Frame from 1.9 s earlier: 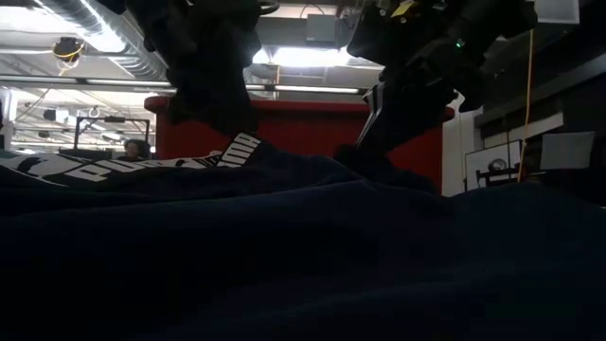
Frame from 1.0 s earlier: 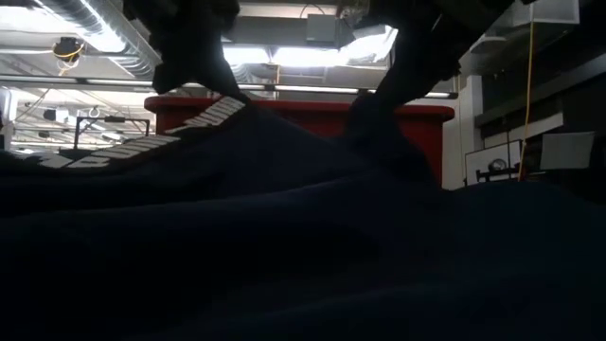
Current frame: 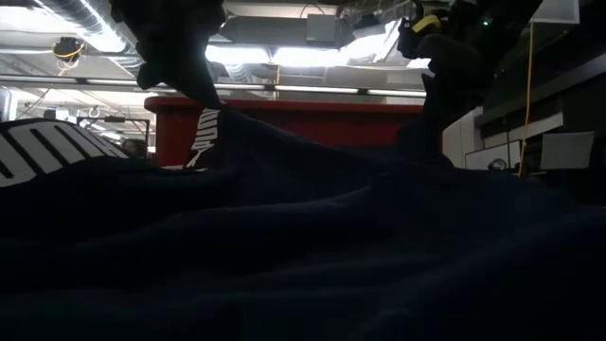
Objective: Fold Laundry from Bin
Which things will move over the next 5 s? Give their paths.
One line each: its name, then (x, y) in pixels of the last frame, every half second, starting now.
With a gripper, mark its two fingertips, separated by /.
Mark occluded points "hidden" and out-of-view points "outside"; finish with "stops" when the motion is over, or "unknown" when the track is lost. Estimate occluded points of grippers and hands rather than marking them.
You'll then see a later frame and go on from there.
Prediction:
navy Puma garment: (291, 239) (291, 241) (292, 242) (295, 227) stops
left gripper: (216, 111)/(223, 107) (215, 124)/(222, 121) (206, 145)/(214, 142) (215, 144)/(223, 140) stops
right gripper: (416, 130)/(425, 134) (418, 132)/(427, 136) (427, 152)/(437, 156) (419, 143)/(428, 148) (426, 150)/(436, 154) (444, 153)/(453, 156) (461, 155)/(468, 158) (410, 156)/(420, 159) (384, 174)/(394, 174) (388, 180)/(398, 181) (384, 175)/(394, 176)

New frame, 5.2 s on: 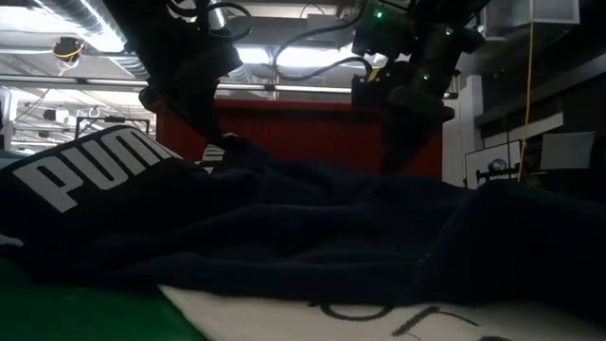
left gripper: (219, 145)/(225, 141) (219, 145)/(225, 141) (219, 145)/(225, 141) (219, 145)/(225, 141) (219, 145)/(225, 141) (219, 145)/(226, 142) (219, 147)/(226, 144) (223, 139)/(231, 136) (234, 118)/(241, 114) (234, 96)/(242, 92) (169, 136)/(183, 130)
right gripper: (382, 171)/(392, 173) (390, 179)/(401, 181) (398, 187)/(411, 189) (403, 193)/(417, 194) (404, 196)/(417, 197) (402, 195)/(414, 196) (395, 190)/(406, 192) (393, 183)/(404, 184) (399, 171)/(409, 172) (416, 158)/(426, 160) (460, 168)/(474, 174)

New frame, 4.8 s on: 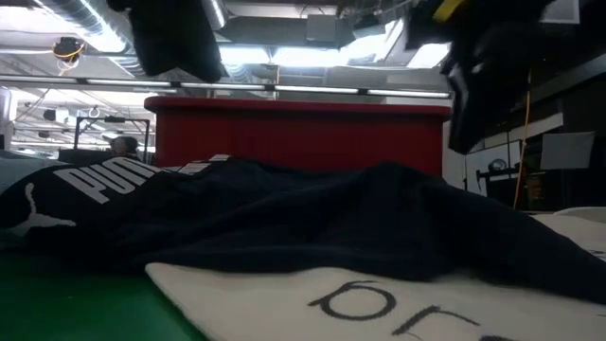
white cloth with black lettering: (417, 296) (417, 296) (425, 300) (464, 305) (436, 304) (431, 304) stops
left gripper: (210, 82)/(219, 80) (106, 216)/(130, 207) (55, 248)/(83, 238) (14, 251)/(38, 242) (6, 227)/(28, 218) (76, 210)/(95, 206) (93, 203)/(111, 197) (69, 237)/(93, 228) (45, 254)/(68, 244) stops
right gripper: (451, 148)/(464, 153) (474, 197)/(490, 204) (535, 225)/(554, 232) (588, 227)/(604, 235) (557, 212)/(576, 219) (480, 201)/(498, 207) (457, 223)/(478, 226) (516, 232)/(540, 237) (582, 227)/(601, 233) (584, 227)/(602, 233) (584, 215)/(601, 220)

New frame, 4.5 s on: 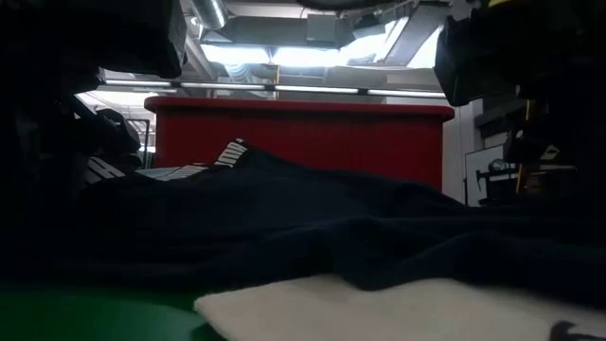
white cloth with black lettering: (431, 304) (431, 304) (431, 304) (417, 305) (383, 307) (383, 307) (383, 307) (383, 307) (383, 307) (383, 307) (374, 307)
left gripper: (44, 254)/(64, 244) (46, 253)/(69, 243) (49, 252)/(73, 242) (50, 251)/(76, 242) (51, 251)/(76, 242) (51, 251)/(76, 242) (51, 251)/(76, 242) (51, 251)/(76, 242) (51, 251)/(76, 242) (47, 251)/(72, 242) (26, 252)/(49, 243)
right gripper: (584, 227)/(602, 233) (584, 215)/(601, 220) (583, 202)/(601, 208) (582, 199)/(599, 204) (580, 210)/(597, 216) (561, 199)/(587, 205) (559, 235)/(589, 240) (567, 240)/(591, 244) (554, 234)/(578, 238) (546, 246)/(568, 250) (538, 244)/(551, 248)

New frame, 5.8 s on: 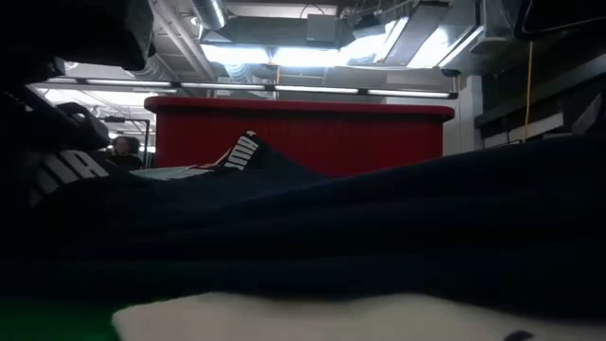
navy Puma garment: (308, 228) (300, 248) stops
left gripper: (2, 248)/(15, 241) outside outside outside (176, 53)/(185, 48) (199, 89)/(207, 86) (220, 126)/(232, 123) (229, 142)/(244, 137) (243, 148)/(252, 144) (214, 151)/(221, 148) (205, 152)/(214, 149)
right gripper: (575, 134)/(589, 140) (577, 135)/(589, 144) (565, 141)/(582, 147) (554, 147)/(575, 149) (501, 111)/(518, 110) (469, 143)/(479, 147) (445, 169)/(451, 173) (440, 173)/(446, 177) (440, 173)/(446, 177) (440, 176)/(447, 179) (423, 181)/(432, 186)

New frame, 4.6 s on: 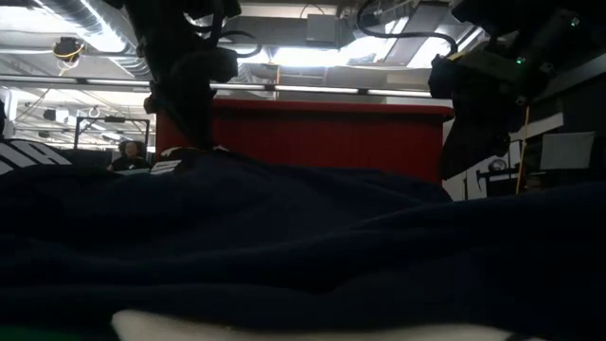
left gripper: (205, 152)/(213, 149) (205, 152)/(214, 149) (211, 140)/(220, 137) (218, 125)/(228, 121) (239, 113)/(250, 110) (248, 131)/(259, 128) (232, 170)/(244, 169) (207, 177)/(220, 175) (181, 184)/(195, 182) stops
right gripper: (440, 176)/(447, 180) (418, 183)/(429, 187) (400, 177)/(412, 182) (383, 169)/(395, 173) (343, 112)/(352, 118) (321, 72)/(329, 80) (331, 73)/(339, 81) (348, 95)/(358, 101) (365, 116)/(377, 121) (375, 165)/(388, 169) (383, 169)/(396, 172)

